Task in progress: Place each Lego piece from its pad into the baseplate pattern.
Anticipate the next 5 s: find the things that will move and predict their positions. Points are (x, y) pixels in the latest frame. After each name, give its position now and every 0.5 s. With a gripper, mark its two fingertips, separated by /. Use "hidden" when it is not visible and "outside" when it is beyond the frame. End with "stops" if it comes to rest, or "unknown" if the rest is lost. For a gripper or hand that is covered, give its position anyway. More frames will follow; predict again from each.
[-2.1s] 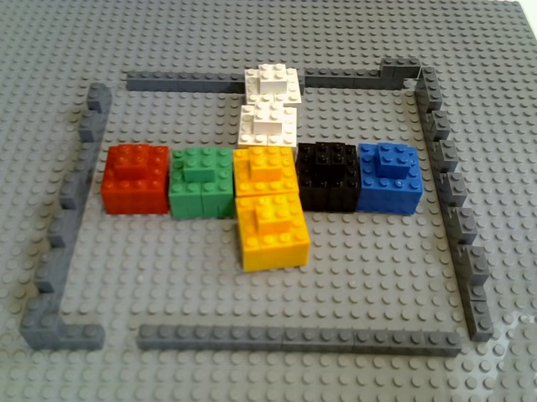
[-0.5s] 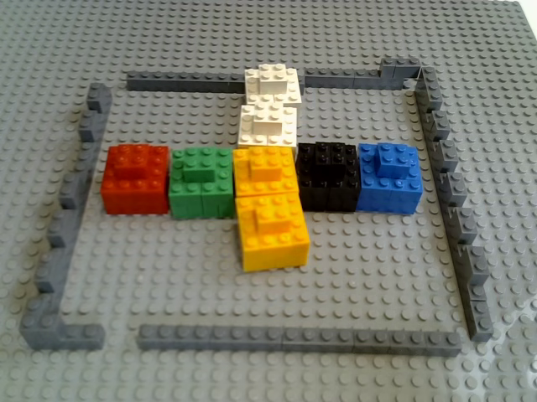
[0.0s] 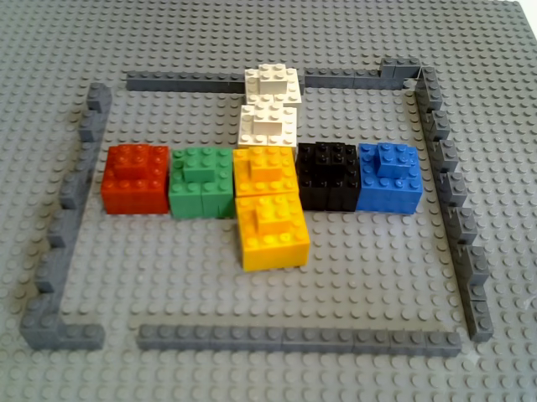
red Lego block: hidden (460, 286) (334, 271) (286, 276) (285, 279) stops
blue Lego block: hidden hidden (2, 166) (74, 81) (119, 88) (164, 95) (185, 101) (189, 108) (191, 116) (192, 123) (194, 129)
yellow Lego block: (273, 231) (273, 231) (273, 231) (273, 231) (270, 227) (267, 223) stops
left gripper: outside outside outside (33, 54)/(85, 60) (86, 63)/(135, 70) (138, 73)/(185, 79) (162, 81)/(208, 87) (167, 88)/(212, 95) (171, 97)/(214, 104) (173, 106)/(215, 114) (176, 113)/(218, 120)
right gripper: outside (453, 268)/(506, 253) (322, 245)/(372, 254) (274, 253)/(321, 263) (256, 245)/(316, 256) (238, 236)/(310, 250) outside outside outside outside outside

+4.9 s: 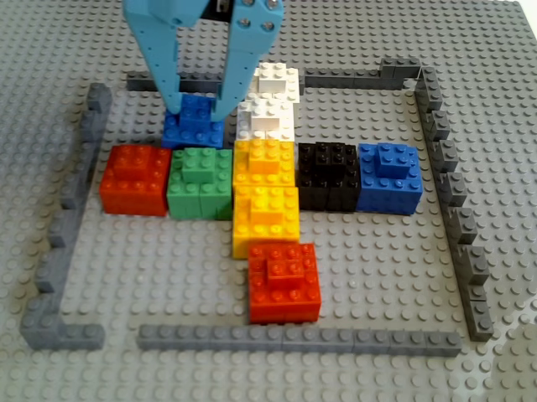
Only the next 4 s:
left gripper: (175, 112)/(216, 120) (181, 114)/(222, 123) (182, 115)/(235, 124) (182, 100)/(239, 108) outside outside outside outside outside

